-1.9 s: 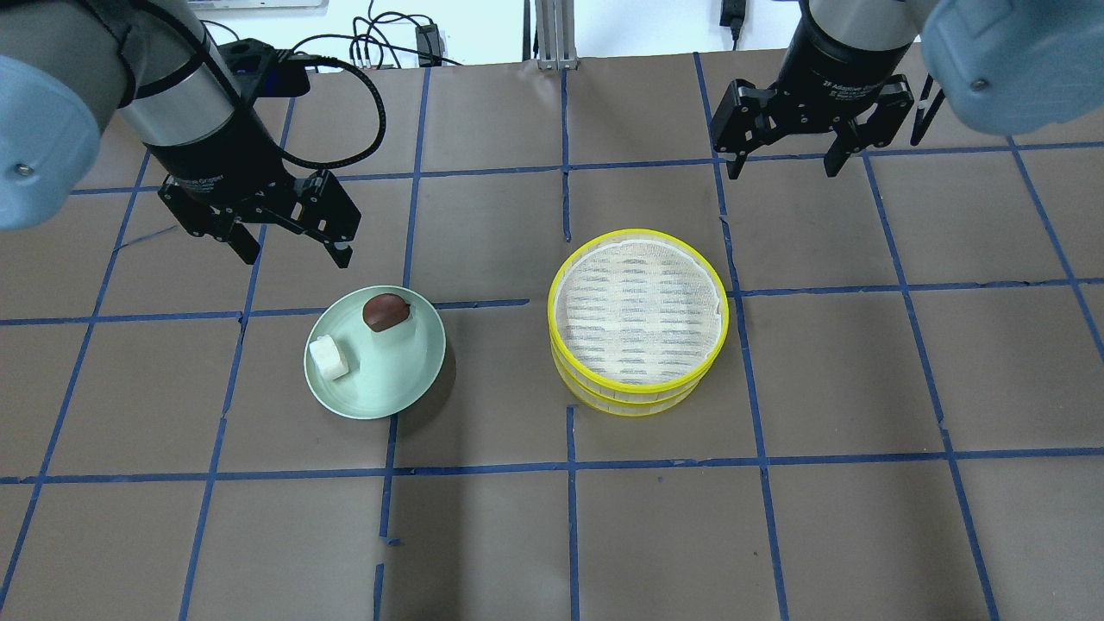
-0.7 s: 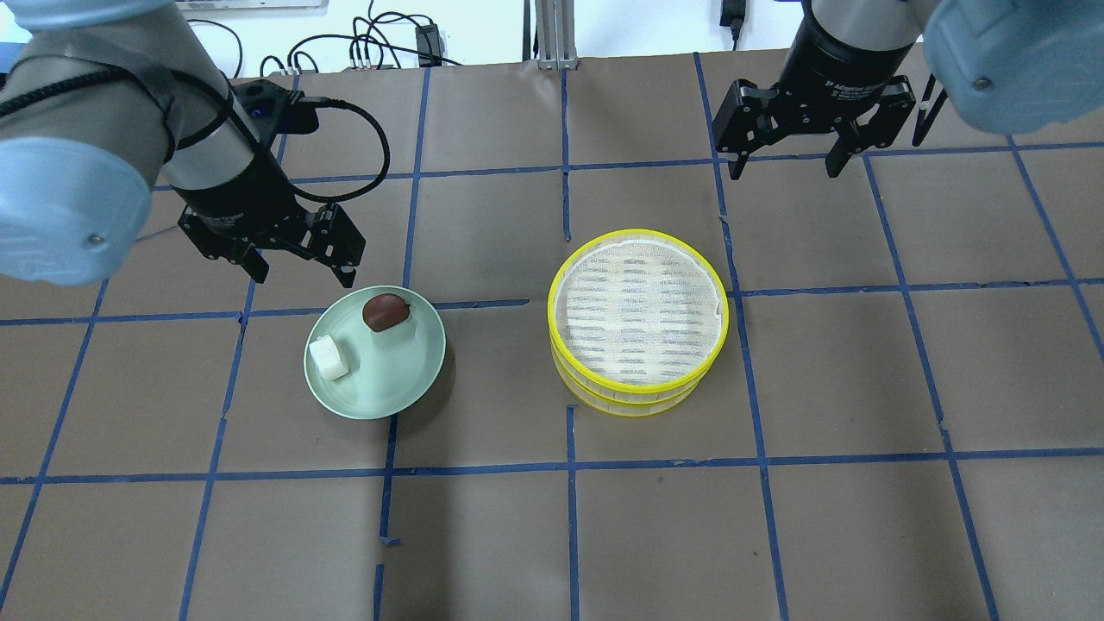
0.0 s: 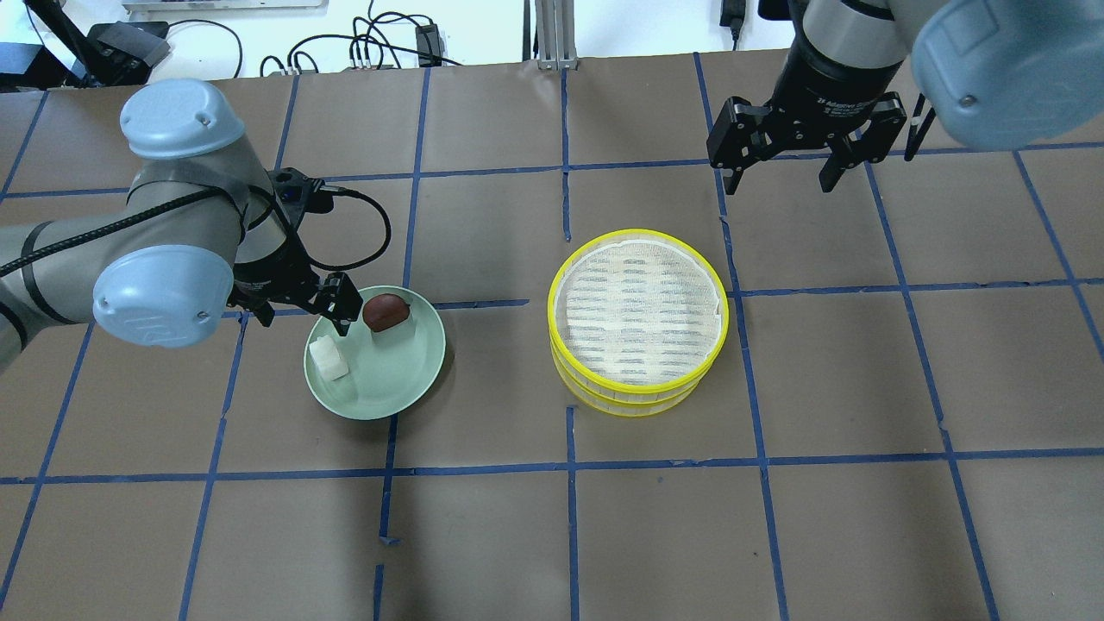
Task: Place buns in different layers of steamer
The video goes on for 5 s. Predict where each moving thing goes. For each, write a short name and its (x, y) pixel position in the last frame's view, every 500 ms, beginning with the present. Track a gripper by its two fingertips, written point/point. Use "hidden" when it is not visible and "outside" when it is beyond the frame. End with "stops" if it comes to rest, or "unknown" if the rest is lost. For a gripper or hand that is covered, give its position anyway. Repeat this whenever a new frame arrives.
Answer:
white bun: (328, 357) (328, 357) (328, 357) (329, 361) (325, 347) (305, 309) (307, 270) (323, 257) (370, 257) (481, 262) (592, 267)
yellow-rimmed steamer layer: (638, 314) (638, 314) (638, 314) (638, 314) (638, 314) (638, 314) (638, 314) (646, 307) (682, 296) (774, 283) (866, 270)
robot's left gripper: (274, 322)/(344, 330) (284, 333)/(348, 340) (298, 341)/(357, 347) (303, 352)/(350, 356) (324, 350)/(331, 351) (305, 304)/(312, 304) (288, 252)/(296, 252) (334, 244)/(342, 245) (340, 247)/(348, 247) (439, 240)/(446, 239) (586, 249)/(591, 248)
robot's right gripper: (732, 186)/(820, 184) (726, 190)/(812, 188) (708, 215)/(791, 211) (694, 250)/(770, 246) (685, 279)/(758, 274) (684, 287)/(751, 282) (697, 299)/(742, 296) (725, 299)/(731, 299) (767, 277)/(773, 276) (902, 252)/(908, 252) (973, 257)/(980, 257)

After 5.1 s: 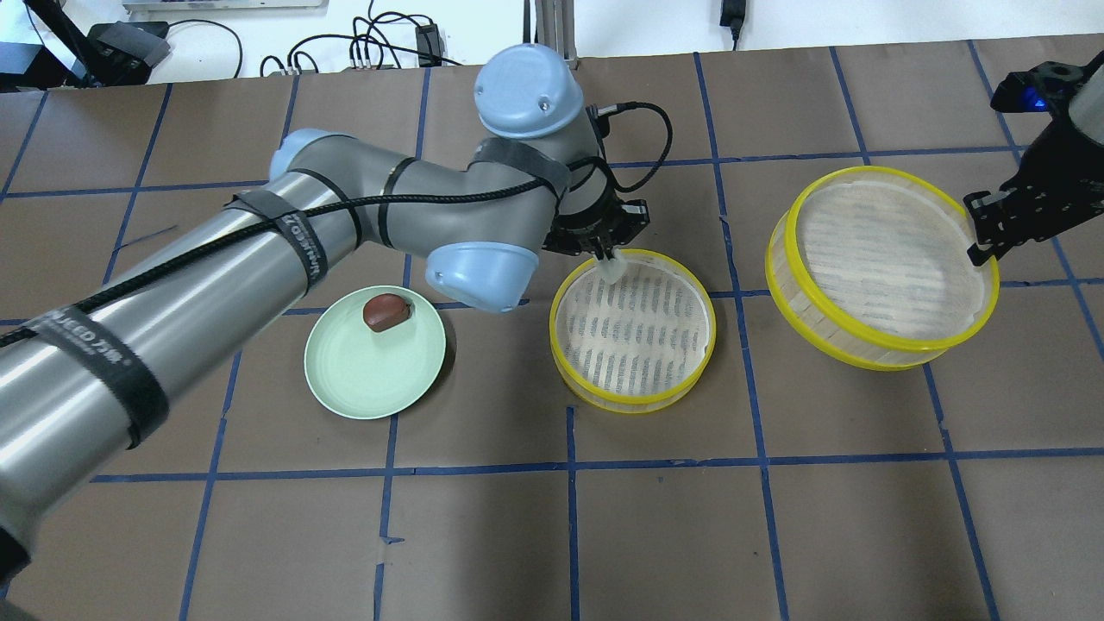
white bun: (611, 267) (621, 277) (631, 286) (633, 288) hidden hidden hidden hidden hidden hidden hidden
brown bun: (385, 310) (385, 310) (385, 310) (385, 310) (385, 310) (385, 310) (385, 310) (385, 310) (385, 310) (383, 302) (392, 285)
yellow-rimmed steamer layer: (881, 267) (874, 272) (867, 277) (797, 278) (663, 273) (639, 291) (642, 301) stops
robot's left gripper: (600, 254)/(606, 253) (613, 276)/(645, 269) (549, 262)/(616, 258) (416, 246)/(482, 249) (372, 298)/(436, 299) (363, 306)/(424, 309) (349, 298)/(409, 304) (352, 299)/(411, 304) (362, 303)/(406, 307) (375, 291)/(387, 292) (378, 262)/(385, 262)
robot's right gripper: (975, 258)/(982, 258) (976, 259)/(982, 259) (965, 260)/(971, 259) (892, 262)/(899, 262) (745, 257)/(751, 256) (731, 282)/(738, 282) (731, 290)/(737, 289) (728, 286)/(734, 285) (727, 287)/(733, 286) (726, 291)/(732, 290) (716, 295)/(722, 294)

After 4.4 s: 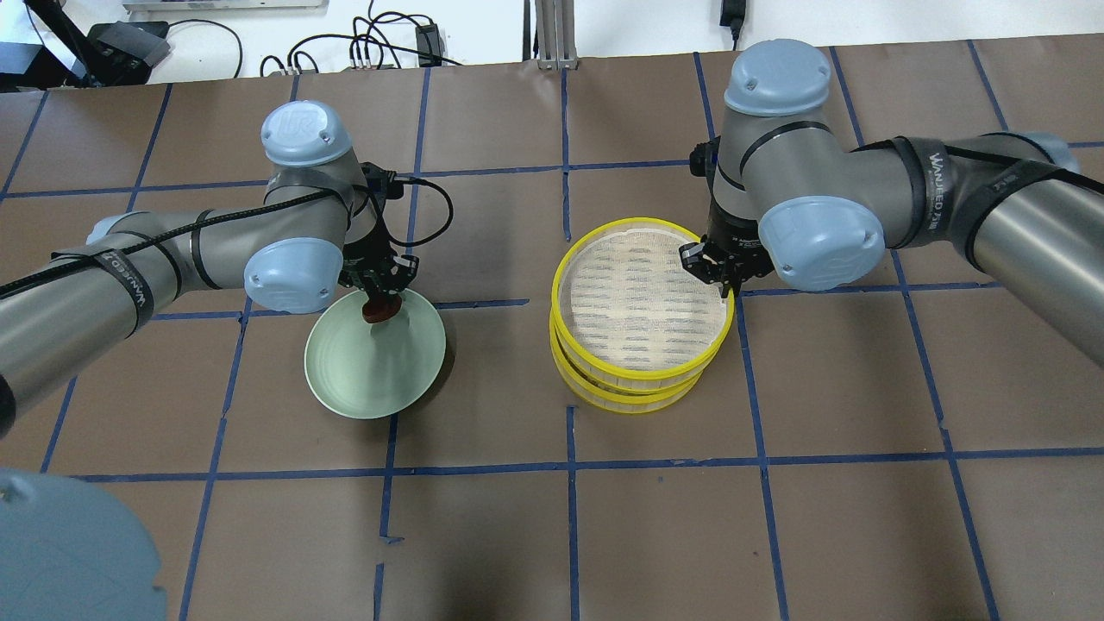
brown bun: (381, 305) (390, 289) (399, 272) (409, 256) (415, 254) (420, 256) (423, 256) (444, 255) (497, 253) (549, 257) (599, 267)
robot's left gripper: (373, 298)/(394, 299) (376, 267)/(383, 268) (389, 248)/(396, 248) (407, 245)/(415, 245) (412, 243)/(420, 243) (419, 246)/(427, 246) (420, 246)/(428, 246) (423, 245)/(431, 245) (470, 239)/(477, 238) (572, 249)/(579, 247) (583, 262)/(626, 247)
robot's right gripper: (726, 290)/(732, 289) (717, 294)/(723, 293) (718, 302)/(724, 301) (721, 297)/(727, 297) (723, 291)/(728, 290) (724, 298)/(731, 297) (699, 295)/(754, 287) (693, 275)/(762, 266) (743, 204)/(823, 204) (776, 167)/(865, 169) (778, 165)/(866, 165)

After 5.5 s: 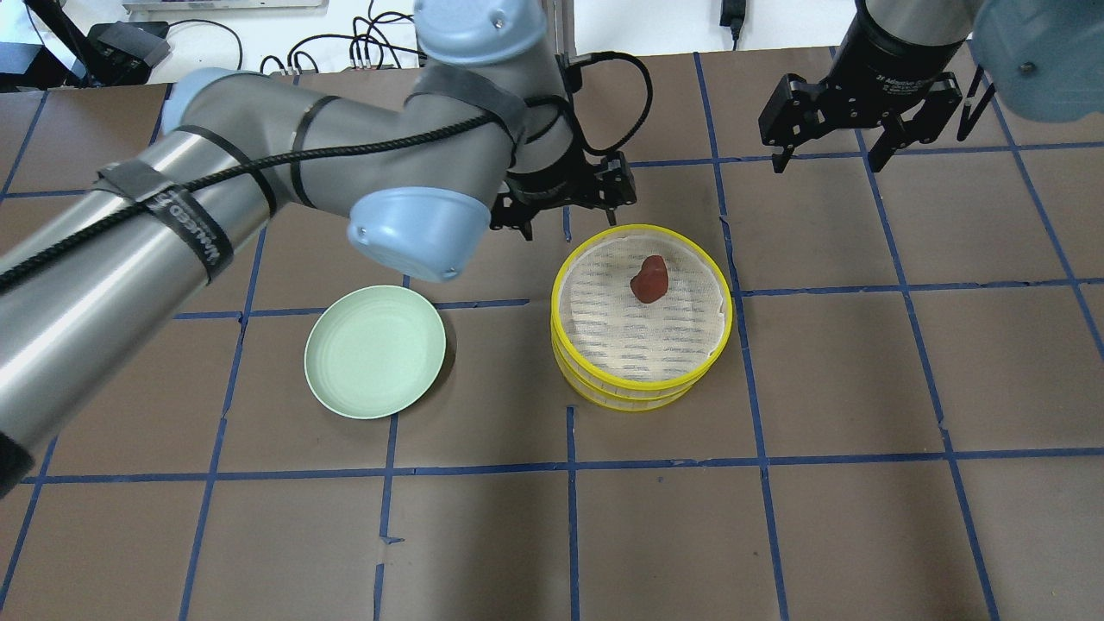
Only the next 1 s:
robot's left gripper: (525, 229)/(601, 215) (358, 193)/(434, 186) (275, 215)/(360, 204)

